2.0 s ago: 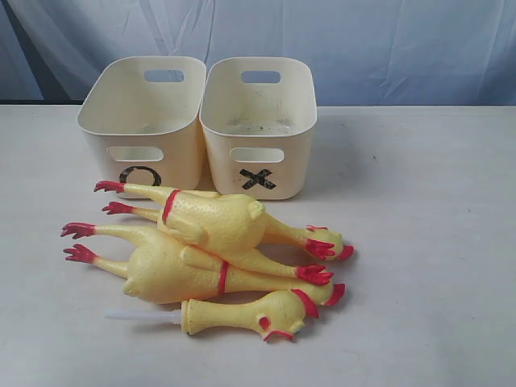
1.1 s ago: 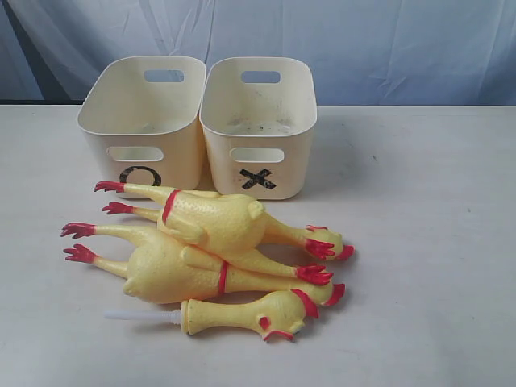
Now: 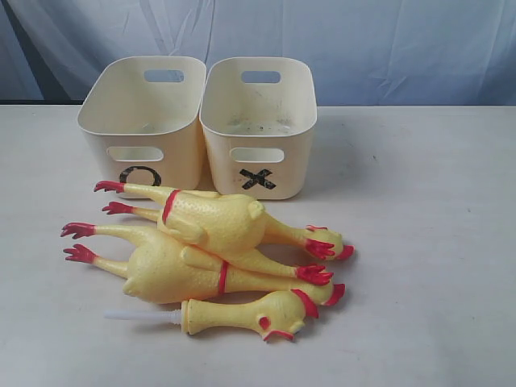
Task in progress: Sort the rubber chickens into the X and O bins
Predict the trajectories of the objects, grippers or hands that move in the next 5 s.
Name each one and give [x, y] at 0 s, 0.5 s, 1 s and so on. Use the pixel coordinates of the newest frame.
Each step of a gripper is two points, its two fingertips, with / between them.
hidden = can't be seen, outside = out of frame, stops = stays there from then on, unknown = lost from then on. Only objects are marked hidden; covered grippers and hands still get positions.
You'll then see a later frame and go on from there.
right gripper: outside outside outside outside outside outside outside [514, 268]/[470, 224] [460, 258]/[422, 215] [369, 250]/[343, 211] [277, 248]/[264, 214]

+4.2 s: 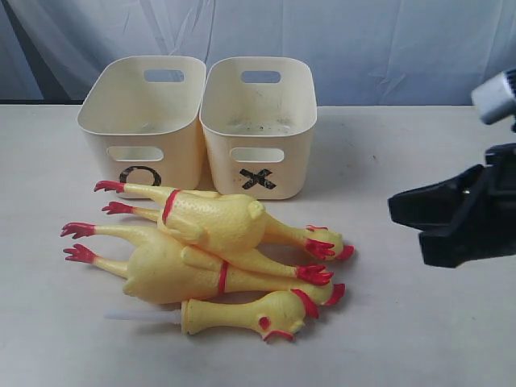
headless rubber chicken body: [230, 230] [230, 230] [230, 230] [230, 230] [230, 230] [230, 230] [228, 227] [233, 151] [277, 68] [292, 32] [273, 16]
right gripper: [424, 252]/[390, 210] [332, 250]/[311, 213] [267, 247]/[248, 217] [245, 248]/[216, 226] [240, 258]/[211, 239] [233, 261]/[214, 242] [224, 255]/[216, 235] [222, 183]/[219, 160] [243, 81]/[263, 57] [246, 43]/[276, 18] [227, 44]/[252, 14]

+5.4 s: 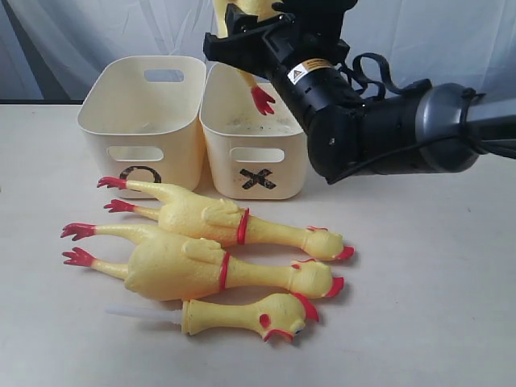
headless rubber chicken body: [252, 18] [252, 49] [259, 77] [266, 82] [262, 98] [256, 137] stops
right gripper: [206, 48]/[229, 16] [206, 70]/[231, 47] [217, 90]/[243, 74] [225, 91]/[251, 77] [222, 84]/[245, 69] [216, 79]/[235, 61] [206, 90]/[219, 64] [228, 169]/[244, 143] [230, 322]/[235, 294] [229, 343]/[233, 301] [228, 364]/[231, 308]

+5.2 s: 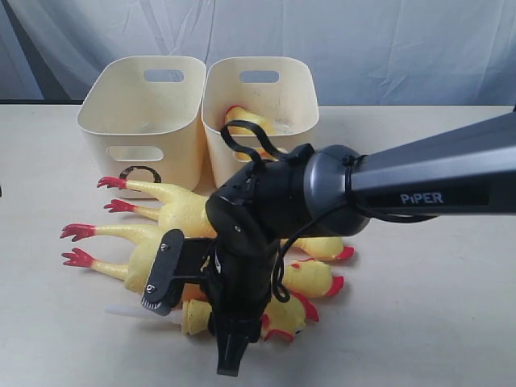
rubber chicken head with white tube: [238, 316] [242, 322] [183, 288] [191, 197] [220, 94] [244, 43] [261, 71] [270, 101] [258, 125] stops
right gripper: [227, 372]/[230, 310] [233, 378]/[234, 322] [175, 348]/[179, 294] [167, 243]/[184, 202] [175, 121]/[208, 96] [190, 61]/[229, 44] [214, 91]/[247, 73] [233, 117]/[259, 97] [230, 105]/[254, 77] [232, 79]/[261, 45] [274, 124]/[289, 78]

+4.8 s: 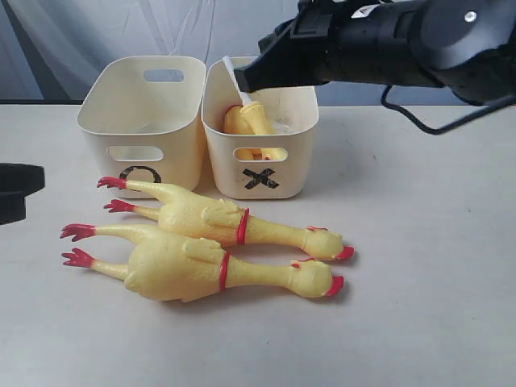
whole rubber chicken: [219, 221] [219, 221] [219, 221] [219, 221] [219, 221] [216, 220] [208, 218] [187, 206] [150, 172] [88, 125] [27, 48]
whole rubber chicken: [192, 264] [192, 264] [192, 264] [192, 264] [192, 264] [191, 266] [191, 270] [182, 273] [168, 248] stops
right gripper: [238, 80]/[261, 44] [329, 189]/[330, 130] [387, 230]/[370, 152] [438, 254]/[403, 157] [438, 254]/[403, 157] [438, 254]/[403, 157] [438, 254]/[403, 157] [438, 254]/[403, 157] [438, 255]/[402, 158] [437, 261]/[400, 164] [437, 265]/[398, 168]
left gripper: [23, 210]/[43, 177] [58, 150]/[96, 124] [143, 191]/[181, 161] [241, 256]/[274, 219] [245, 267]/[273, 236] [244, 274]/[270, 244] [236, 273]/[263, 240] [231, 253]/[255, 220] [225, 193]/[235, 155] [163, 93]/[157, 60] [56, 3]/[69, 0]

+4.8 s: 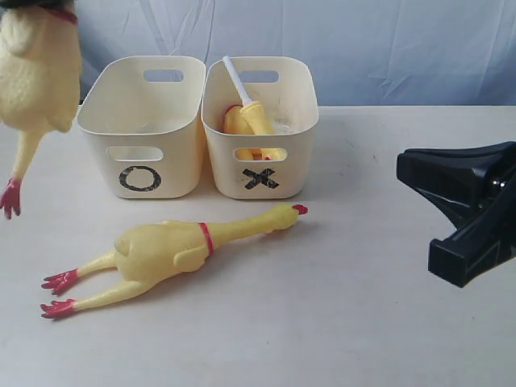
whole rubber chicken: [36, 65] [12, 24] [69, 12] [104, 50] [129, 76] [135, 83] [133, 87] [127, 89] [126, 89] [123, 92] [148, 98]
left gripper: [56, 3]/[69, 0] outside outside outside [124, 17]/[113, 9] [134, 26]/[123, 17] [134, 31]/[120, 22] [136, 44]/[112, 32] [136, 53]/[113, 37] [123, 28]/[98, 14] [118, 26]/[92, 14]

